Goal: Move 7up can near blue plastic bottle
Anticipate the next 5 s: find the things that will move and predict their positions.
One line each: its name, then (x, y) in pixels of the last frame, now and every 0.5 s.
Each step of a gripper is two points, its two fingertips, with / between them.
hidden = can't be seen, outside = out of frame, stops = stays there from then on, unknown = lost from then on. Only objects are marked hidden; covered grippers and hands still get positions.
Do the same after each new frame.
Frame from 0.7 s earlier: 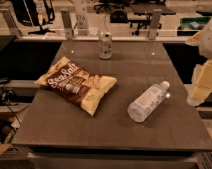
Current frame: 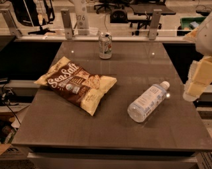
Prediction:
robot gripper: (189, 99)/(186, 92) (176, 85)/(174, 76) (160, 72)/(161, 63) (145, 65)/(146, 56) (133, 60)/(135, 51) (122, 57)/(126, 48) (114, 54)/(118, 45) (108, 53)/(112, 44) (103, 53)/(107, 43) (99, 52)/(104, 43) (97, 51)/(102, 42)

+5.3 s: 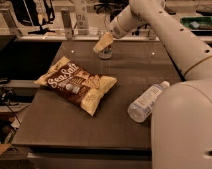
7up can: (106, 46) (105, 46) (109, 46) (115, 46) (122, 48) (128, 53) (134, 61) (139, 67) (141, 71) (143, 73) (144, 73)
robot gripper: (96, 50)/(101, 41) (98, 47)/(101, 40) (102, 45)/(105, 39) (109, 45)/(110, 39) (115, 47)/(117, 40) (122, 52)/(123, 46) (128, 60)/(129, 52) (133, 66)/(134, 58) (136, 70)/(137, 62) (137, 72)/(138, 64) (138, 73)/(139, 65)

